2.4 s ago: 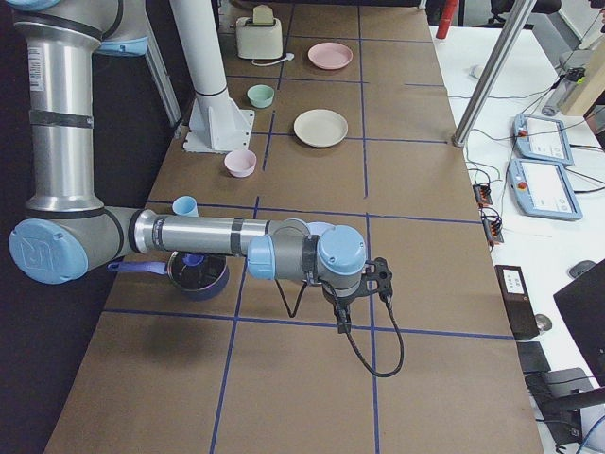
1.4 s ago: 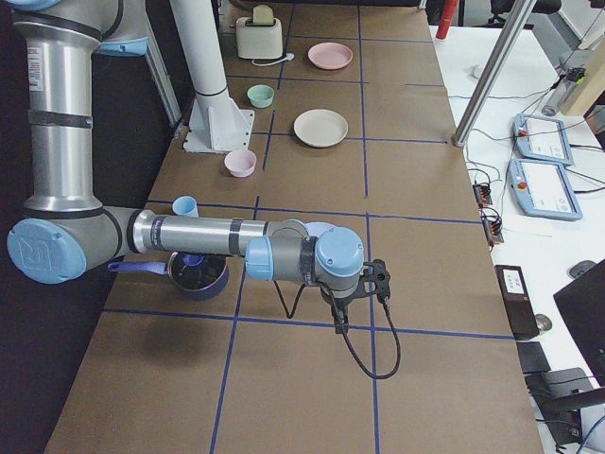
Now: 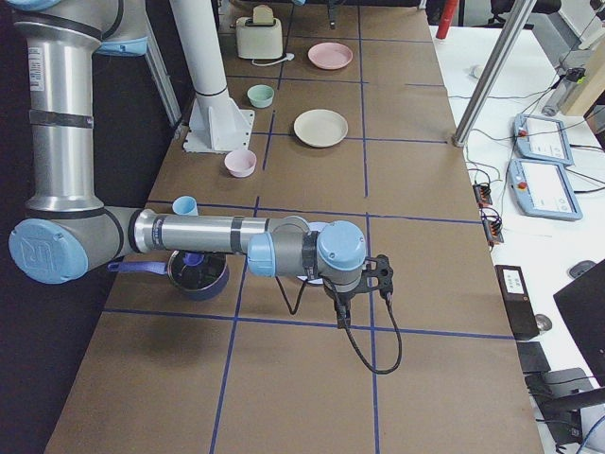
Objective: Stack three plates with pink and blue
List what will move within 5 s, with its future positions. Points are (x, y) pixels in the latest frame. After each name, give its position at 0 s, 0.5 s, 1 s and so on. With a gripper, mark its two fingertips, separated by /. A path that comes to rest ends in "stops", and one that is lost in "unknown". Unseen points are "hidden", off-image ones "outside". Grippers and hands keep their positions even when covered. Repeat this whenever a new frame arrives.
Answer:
pink plate: (330, 56) (330, 56) (330, 57) (330, 54) (332, 48) (334, 57) (337, 70) (339, 84) (335, 99) (326, 116) (320, 126)
robot's left gripper: (332, 26)/(333, 32) (329, 40)/(330, 47) (328, 46)/(328, 51) (327, 48)/(327, 49) (327, 40)/(328, 40) (337, 29)/(337, 29) (340, 47)/(340, 48) (327, 81)/(328, 81) (315, 98)/(315, 99) (312, 98)/(315, 101) (314, 82)/(321, 87)
robot's right gripper: (340, 283)/(343, 318) (341, 283)/(344, 318) (342, 282)/(345, 317) (343, 281)/(346, 316) (343, 280)/(347, 315) (340, 282)/(343, 317) (344, 269)/(344, 301) (344, 259)/(340, 289) (335, 255)/(331, 283) (333, 254)/(329, 281) (328, 255)/(325, 281)

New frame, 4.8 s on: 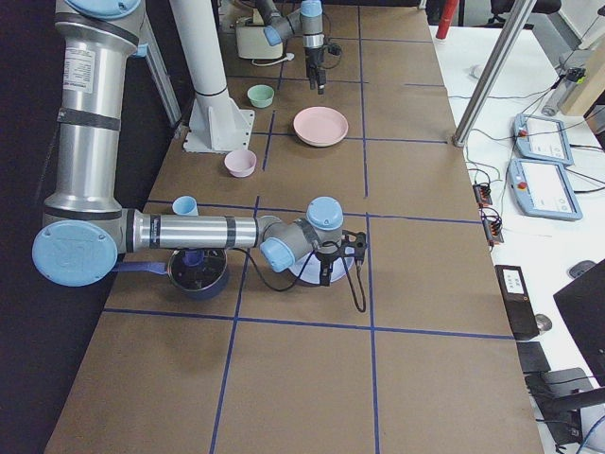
blue plate: (319, 253) (319, 253) (319, 253) (319, 251) (321, 247) (331, 209) (342, 171) (353, 134) (344, 129) (334, 127) (323, 125)
robot's left gripper: (313, 90)/(320, 95) (315, 69)/(322, 75) (316, 65)/(323, 71) (316, 65)/(323, 71) (318, 63)/(324, 69) (325, 53)/(329, 61) (336, 33)/(337, 42) (346, 19)/(344, 28) (350, 11)/(348, 20) stops
robot's right gripper: (331, 254)/(327, 281) (321, 265)/(318, 291) (317, 272)/(314, 297) (316, 281)/(315, 287) (320, 275)/(319, 277) (332, 242)/(332, 244) (351, 195)/(350, 196) (351, 155)/(351, 157) (326, 137)/(326, 138) (318, 128)/(318, 129) (318, 123)/(316, 133)

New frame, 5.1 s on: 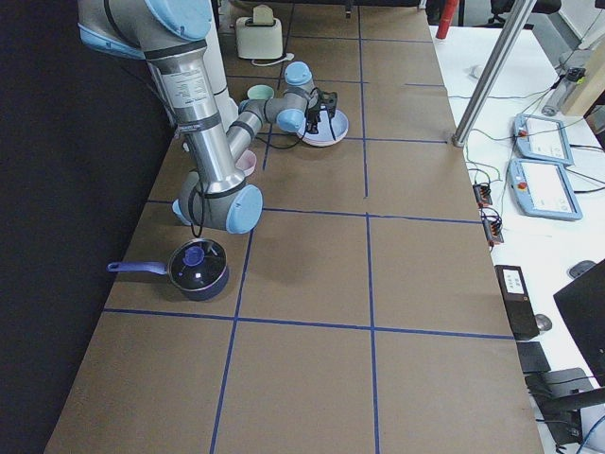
robot's left gripper: (350, 9)/(348, 18) (353, 3)/(351, 12) outside outside stops
robot's right gripper: (319, 122)/(316, 134) (326, 122)/(324, 141) (344, 148)/(348, 168) (355, 190)/(363, 214) (360, 238)/(369, 267) (344, 281)/(351, 316) (326, 299)/(331, 334) stops

